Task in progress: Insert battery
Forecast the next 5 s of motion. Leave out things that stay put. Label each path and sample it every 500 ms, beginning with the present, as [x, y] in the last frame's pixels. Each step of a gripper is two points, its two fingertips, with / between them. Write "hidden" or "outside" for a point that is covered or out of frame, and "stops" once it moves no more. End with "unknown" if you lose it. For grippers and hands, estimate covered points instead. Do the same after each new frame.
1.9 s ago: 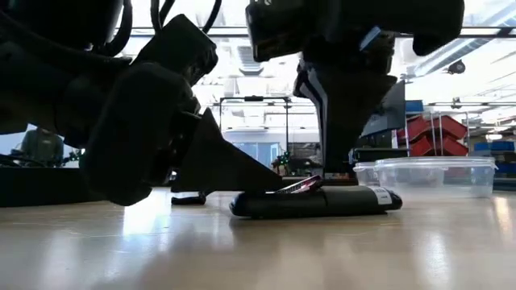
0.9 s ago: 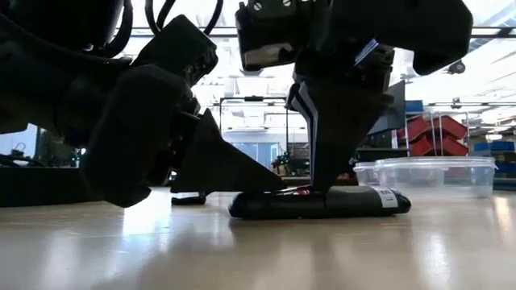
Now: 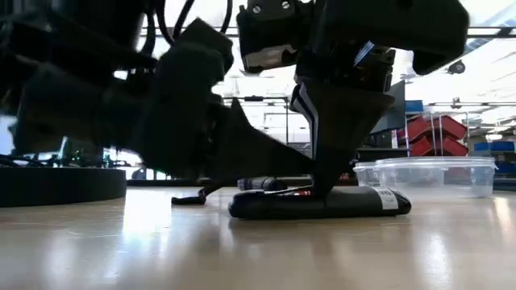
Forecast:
left gripper: [315, 169]/[312, 164] [318, 185]/[314, 180] [313, 187]/[310, 180] [301, 175]/[302, 166] [202, 135]/[206, 127] [127, 132]/[132, 123] [98, 158]/[106, 149] [132, 163]/[144, 154] [195, 178]/[213, 167] [241, 198]/[264, 186] [221, 196]/[240, 189]
right gripper: [322, 192]/[315, 189] [326, 191]/[319, 188] [313, 166]/[308, 164] [337, 147]/[331, 145] [327, 169]/[331, 166] [304, 186]/[320, 184] [248, 178]/[271, 181] [250, 150]/[266, 157] [299, 83]/[308, 87] [332, 15]/[338, 16] [303, 24]/[310, 35]

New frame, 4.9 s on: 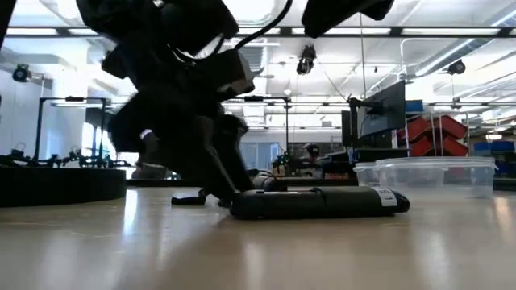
black battery cover: [244, 201] [199, 204] [199, 204] [202, 204] [158, 209] [162, 209] [169, 211] [172, 211] [176, 205] [171, 198] [172, 222]
left gripper: [237, 201]/[253, 193] [159, 175]/[185, 174] [165, 164]/[198, 166] [196, 202]/[223, 192] [128, 197]/[175, 195] [130, 206]/[170, 195] [154, 217]/[189, 203] [164, 219]/[195, 206] [175, 213]/[193, 200] [177, 183]/[191, 174] [186, 157]/[202, 153]
right gripper: [306, 26]/[312, 35] [294, 16]/[302, 31] [256, 20]/[264, 23] [223, 79]/[245, 90] [221, 77]/[244, 89] [220, 75]/[244, 88] [212, 68]/[238, 84] [208, 65]/[234, 81] [230, 59]/[253, 76] [331, 28]/[334, 48] [346, 13]/[347, 28]

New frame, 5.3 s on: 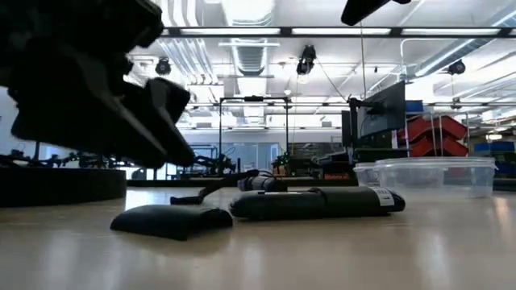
black battery cover: [172, 222] [170, 222] [168, 222] [167, 222] [165, 222] [163, 222] [161, 223] [158, 224] [157, 223] [159, 220] [185, 209]
left gripper: [161, 164]/[191, 162] [163, 192]/[202, 183] [164, 221]/[213, 203] [168, 236]/[222, 216] [155, 233]/[212, 213] [141, 230]/[202, 209] [155, 232]/[207, 208] [147, 234]/[207, 210] [149, 234]/[206, 211] [163, 232]/[202, 210] [196, 219]/[223, 201]
right gripper: [345, 18]/[348, 23] [320, 18]/[324, 37] [294, 18]/[299, 51] [280, 21]/[285, 61] [277, 33]/[283, 70] [270, 43]/[279, 77] [266, 47]/[276, 78] [263, 50]/[274, 80] [288, 62]/[297, 85] [332, 78]/[336, 90] [351, 117]/[350, 120]

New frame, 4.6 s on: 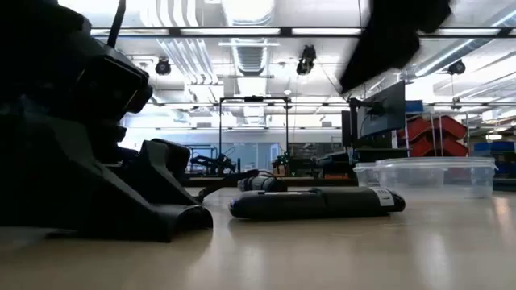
black battery cover: [160, 220] [191, 206] [222, 192] [249, 181] [263, 186] [273, 191] [269, 195] [267, 198] stops
left gripper: [165, 232]/[202, 210] [204, 216]/[228, 199] [242, 199]/[255, 188] [275, 187]/[279, 179] [290, 192]/[292, 182] [302, 196]/[303, 185] [300, 196]/[304, 187] [297, 200]/[300, 187] [291, 194]/[295, 180] [272, 188]/[284, 173] [253, 200]/[272, 175]
right gripper: [340, 81]/[343, 91] [354, 126]/[352, 127] [368, 171]/[361, 163] [380, 207]/[368, 192] [383, 209]/[369, 192] [385, 212]/[369, 192] [382, 214]/[365, 193] stops

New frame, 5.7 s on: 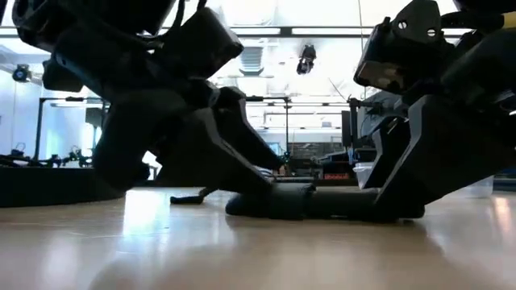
black battery cover: [270, 201] [270, 201] [270, 200] [268, 194] [266, 187] [271, 194] [270, 196] [270, 198] stops
left gripper: [270, 192]/[282, 165] [265, 204]/[283, 178] [263, 211]/[282, 186] [265, 206]/[276, 185] [264, 195]/[277, 178] [272, 193]/[281, 183] [273, 191]/[281, 182] [281, 189]/[288, 181] [298, 189]/[303, 182] [303, 188]/[308, 182] [305, 188]/[311, 182]
right gripper: [381, 215]/[363, 194] [381, 215]/[363, 194] [380, 215]/[363, 194] [377, 216]/[362, 193] [382, 215]/[363, 194] [382, 215]/[363, 194] [382, 215]/[363, 194] [380, 213]/[363, 194] [375, 209]/[363, 192] [362, 190]/[354, 183] [348, 186]/[342, 180]

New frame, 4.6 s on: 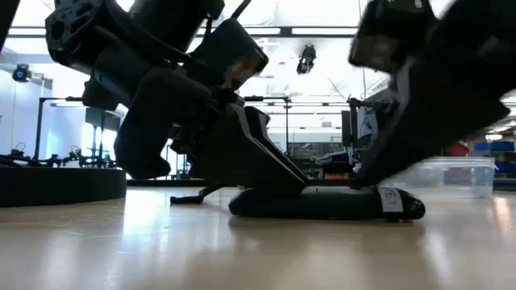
left gripper: [303, 188]/[309, 182] [306, 188]/[312, 182] [296, 170]/[300, 164] [273, 154]/[278, 149] [254, 189]/[260, 183] [263, 188]/[268, 183] [221, 191]/[227, 186] [224, 202]/[231, 195] [237, 192]/[244, 186] [246, 177]/[252, 171] [254, 158]/[260, 151]
right gripper: [359, 185]/[352, 180] [346, 186]/[341, 181] [342, 188]/[336, 182] stops

